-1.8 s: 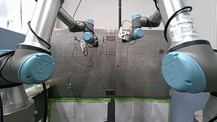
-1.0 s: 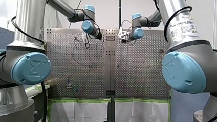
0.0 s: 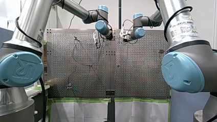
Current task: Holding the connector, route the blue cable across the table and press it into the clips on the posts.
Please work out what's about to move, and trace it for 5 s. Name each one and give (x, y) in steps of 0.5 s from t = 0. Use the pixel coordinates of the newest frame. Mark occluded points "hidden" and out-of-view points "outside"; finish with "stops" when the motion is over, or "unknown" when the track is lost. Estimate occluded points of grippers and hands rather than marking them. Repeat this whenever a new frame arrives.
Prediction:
robot's left gripper: (111, 36) (112, 37) (111, 40) (110, 41) (109, 41) (108, 45) (108, 51) (110, 59) (112, 62) (113, 64) (114, 66)
robot's right gripper: (124, 40) (124, 40) (124, 40) (124, 40) (124, 40) (123, 41) (124, 46) (126, 53) (128, 62) (130, 63) (130, 65)

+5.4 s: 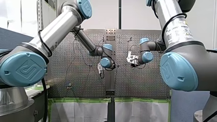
robot's left gripper: (114, 65) (109, 64) (110, 64) (112, 63) (113, 64) (120, 64) (125, 62) (127, 65) (128, 62) stops
robot's right gripper: (132, 65) (134, 65) (135, 63) (135, 63) (135, 63) (136, 64) (139, 60) stops

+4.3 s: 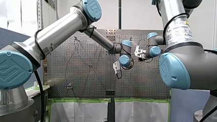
robot's left gripper: (129, 64) (129, 63) (128, 62) (129, 62) (127, 58) (126, 52) (126, 45) (125, 43) (124, 43) (125, 47) (124, 49)
robot's right gripper: (139, 59) (139, 59) (139, 59) (137, 56) (137, 48) (138, 40) (139, 34) (139, 34) (139, 36) stops

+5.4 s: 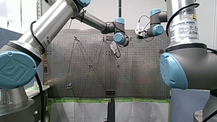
robot's left gripper: (126, 43) (124, 35) (118, 28) (116, 39) (115, 55) (113, 60) (109, 65) (105, 68) (100, 73) stops

